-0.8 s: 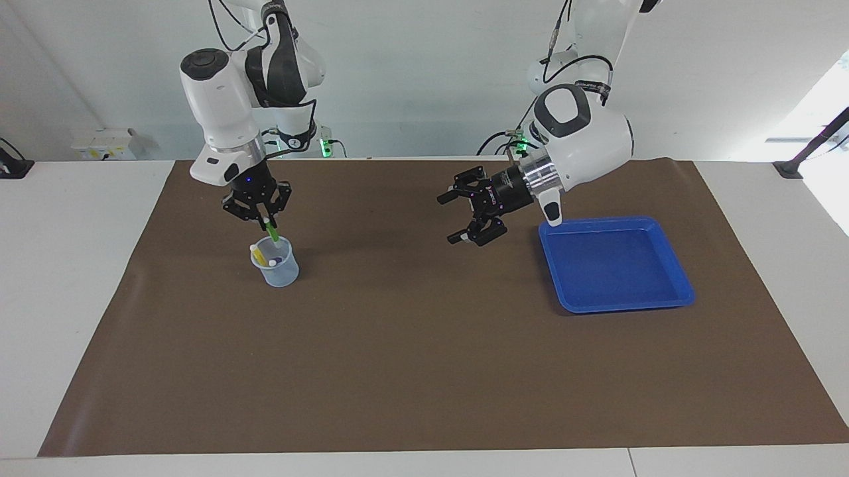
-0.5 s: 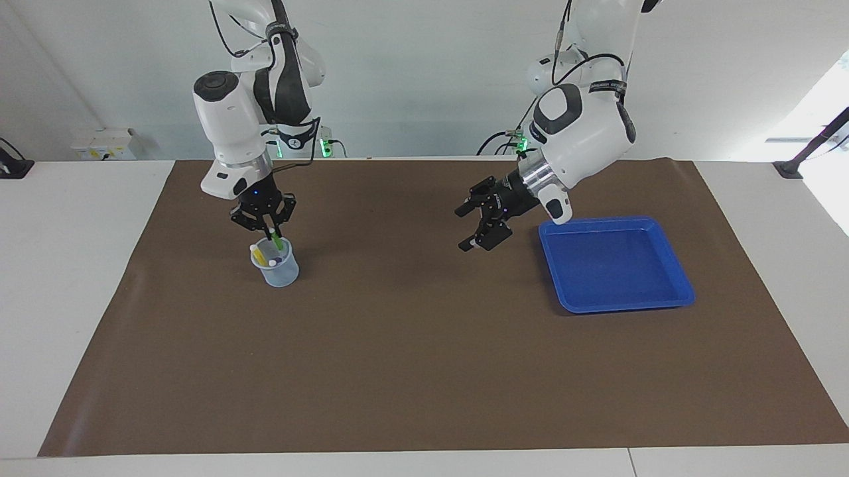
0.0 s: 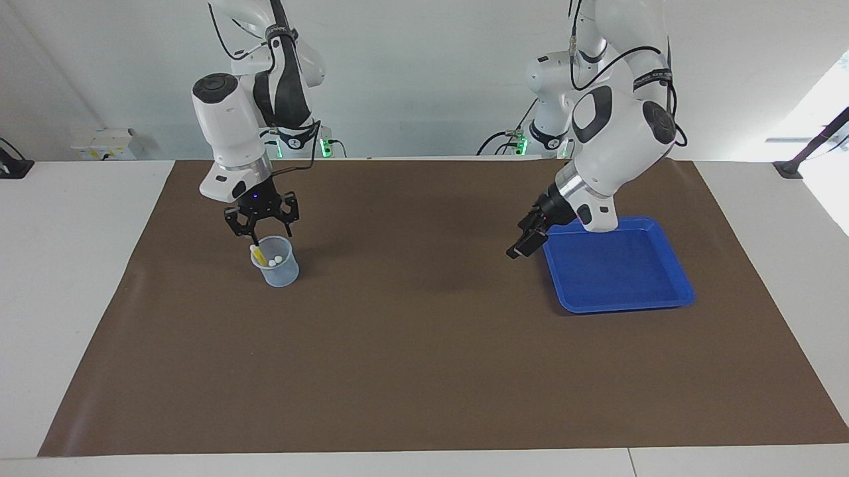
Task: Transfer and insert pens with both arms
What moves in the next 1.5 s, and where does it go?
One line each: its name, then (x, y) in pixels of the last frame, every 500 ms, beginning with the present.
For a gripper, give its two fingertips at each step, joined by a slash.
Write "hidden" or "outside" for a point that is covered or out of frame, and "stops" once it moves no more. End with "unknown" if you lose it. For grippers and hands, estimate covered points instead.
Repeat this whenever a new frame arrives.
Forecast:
robot's left gripper: (508, 255)/(517, 229) (564, 222)/(592, 207) (602, 170)/(645, 167) (597, 169)/(642, 170)
robot's right gripper: (261, 244)/(290, 237) (235, 231)/(281, 222) (204, 194)/(254, 192) (202, 178)/(252, 177)

